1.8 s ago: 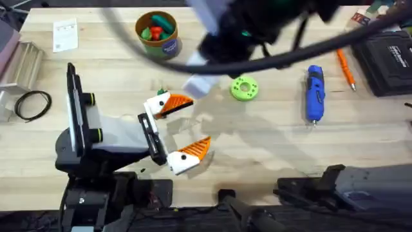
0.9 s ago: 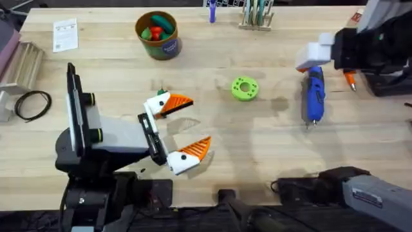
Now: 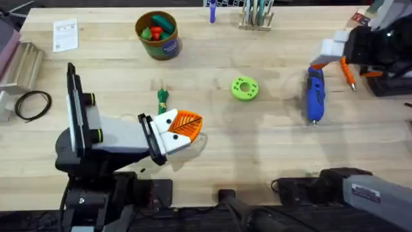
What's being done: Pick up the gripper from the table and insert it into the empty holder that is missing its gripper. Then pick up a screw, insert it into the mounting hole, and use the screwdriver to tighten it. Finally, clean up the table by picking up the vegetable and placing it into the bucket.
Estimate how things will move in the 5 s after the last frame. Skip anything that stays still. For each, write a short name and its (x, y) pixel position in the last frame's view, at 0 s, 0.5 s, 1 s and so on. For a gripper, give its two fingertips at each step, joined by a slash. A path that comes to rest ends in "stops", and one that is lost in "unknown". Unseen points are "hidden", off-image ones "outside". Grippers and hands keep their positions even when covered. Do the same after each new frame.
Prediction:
blue electric screwdriver: (315, 94) (315, 94) (315, 94) (315, 94) (315, 93) (315, 88) (314, 83) (315, 50) (282, 9) (219, 3) (191, 16)
right gripper: (312, 68)/(361, 75) (306, 74)/(345, 78) (300, 79)/(331, 82) (298, 83)/(328, 85) (296, 85)/(325, 87) (300, 80)/(325, 83) (305, 75)/(325, 79) (307, 72)/(325, 76) outside outside outside

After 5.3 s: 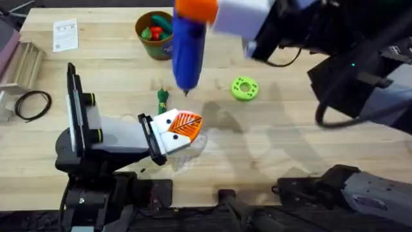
blue electric screwdriver: (190, 29) (153, 45) (147, 54) (142, 56) (141, 60) (140, 63) (140, 65) (139, 64) (137, 63) (198, 49) (258, 35)
right gripper: (176, 6)/(188, 1) (139, 63)/(149, 31) (135, 70)/(143, 38) (132, 75)/(140, 42) (131, 78)/(138, 46) (130, 79)/(136, 49) (130, 81)/(135, 52) (129, 81)/(135, 51) (127, 81)/(134, 49) (186, 55)/(197, 31) (244, 30)/(260, 12)

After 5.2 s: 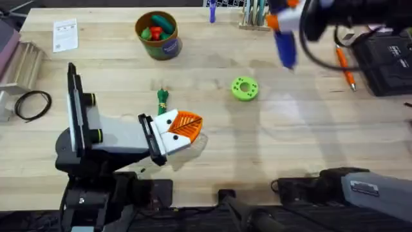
blue electric screwdriver: (283, 30) (300, 61) (305, 81) (302, 87) stops
left gripper: (202, 117)/(202, 119) (202, 117)/(202, 119) (202, 117)/(202, 119) (202, 117)/(202, 119) (198, 110)/(207, 129) (193, 101)/(210, 134) (173, 87)/(199, 111) (155, 88)/(180, 91) (146, 95)/(173, 96) (147, 101)/(173, 103) (151, 104)/(170, 104)
right gripper: (268, 19)/(285, 5) (283, 63)/(292, 48) (286, 86)/(292, 71) (284, 98)/(291, 73) (276, 91)/(291, 56) (260, 74)/(276, 52) (266, 75)/(275, 67) (285, 104)/(288, 98) (290, 110)/(292, 104) stops

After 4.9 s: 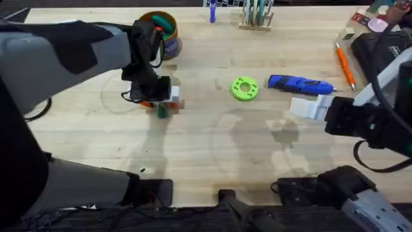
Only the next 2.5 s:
green toy asparagus bunch: (163, 103) (159, 92) (154, 23) (154, 27) (155, 31) (155, 33)
left gripper: (150, 106)/(173, 107) (154, 93)/(162, 94) (150, 21)/(158, 22) (141, 22)/(162, 25) (133, 23)/(166, 28) (127, 23)/(169, 30)

